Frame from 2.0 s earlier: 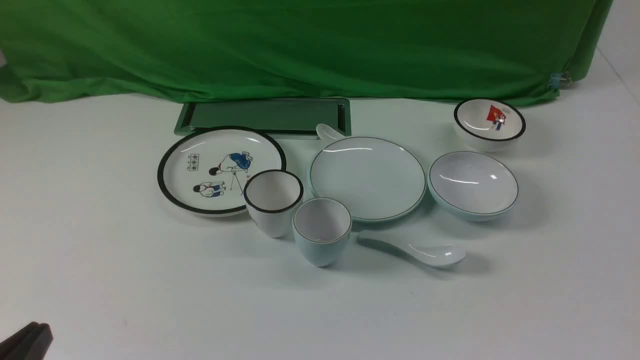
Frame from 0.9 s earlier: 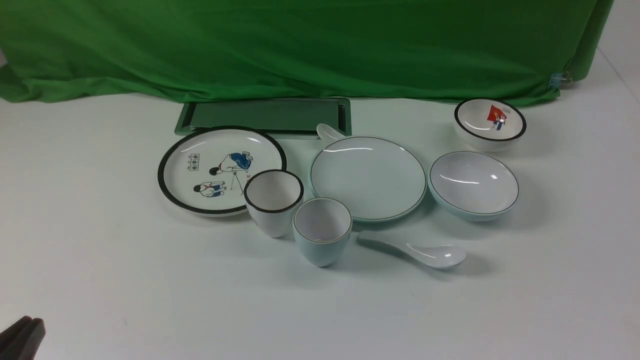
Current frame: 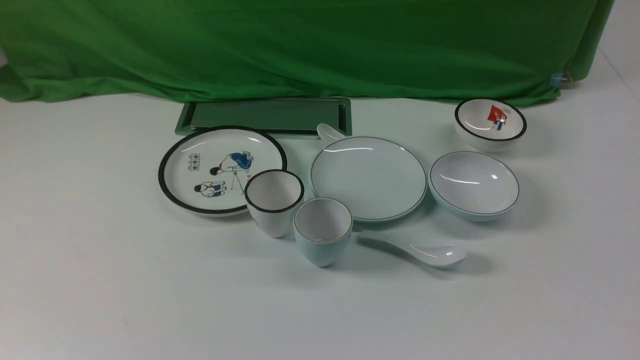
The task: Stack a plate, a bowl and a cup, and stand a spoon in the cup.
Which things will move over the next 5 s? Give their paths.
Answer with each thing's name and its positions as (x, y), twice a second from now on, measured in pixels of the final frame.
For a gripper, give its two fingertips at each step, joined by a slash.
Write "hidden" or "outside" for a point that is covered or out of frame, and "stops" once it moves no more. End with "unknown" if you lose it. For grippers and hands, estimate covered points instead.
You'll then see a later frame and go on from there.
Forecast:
pale blue bowl: (473, 186) (473, 186) (473, 186) (469, 186) (420, 161) (372, 164) (367, 166) stops
pale blue cup: (322, 231) (322, 231) (322, 231) (322, 231) (322, 231) (322, 231) (322, 231) (328, 230) (350, 188) (367, 138) (366, 157)
robot's left gripper: outside (123, 109)/(124, 109) (249, 201)/(252, 202) (248, 219)/(256, 222) (260, 187)/(269, 189) (263, 196)/(279, 200) (269, 222)/(303, 230) (301, 227)/(310, 228) (340, 140)/(343, 140) (348, 134)/(350, 135) (337, 114)/(360, 125)
robot's right gripper: outside (633, 198)/(636, 198) (524, 160)/(556, 152) (502, 188)/(511, 187) (455, 149)/(459, 148) (407, 152)/(414, 151) (387, 156)/(403, 153) (427, 116)/(446, 108) (480, 101)/(500, 89) (468, 171)/(486, 158) (435, 207)/(454, 189)

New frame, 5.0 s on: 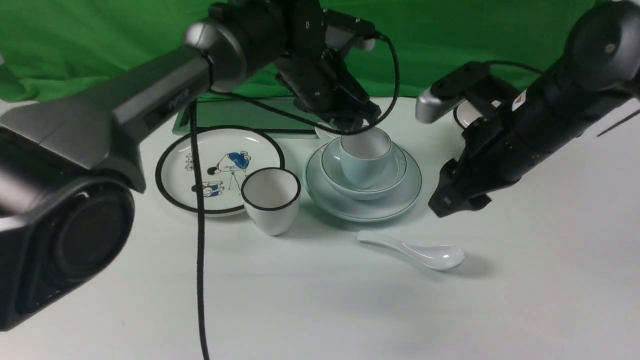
pale ceramic soup spoon: (416, 251) (416, 251) (415, 264) (383, 126) (372, 106) (366, 115) (359, 124) stops
robot's left gripper: (337, 114)/(360, 125) outside (54, 91)/(54, 91) (45, 206)/(46, 206) (42, 183)/(42, 183) stops
robot's right gripper: (435, 207)/(454, 189) (377, 248)/(392, 218) (381, 253)/(386, 245) (358, 77)/(368, 71) (354, 82)/(365, 79) (342, 93)/(362, 86) outside outside outside outside outside

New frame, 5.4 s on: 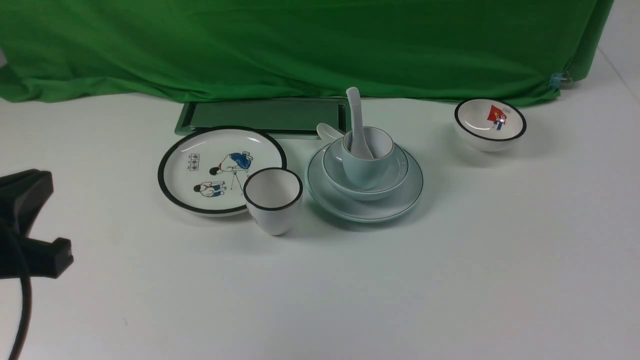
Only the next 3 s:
robot's left gripper: (42, 180)/(43, 180) (41, 182)/(43, 182) (32, 308)/(33, 308) (36, 331)/(37, 331) stops

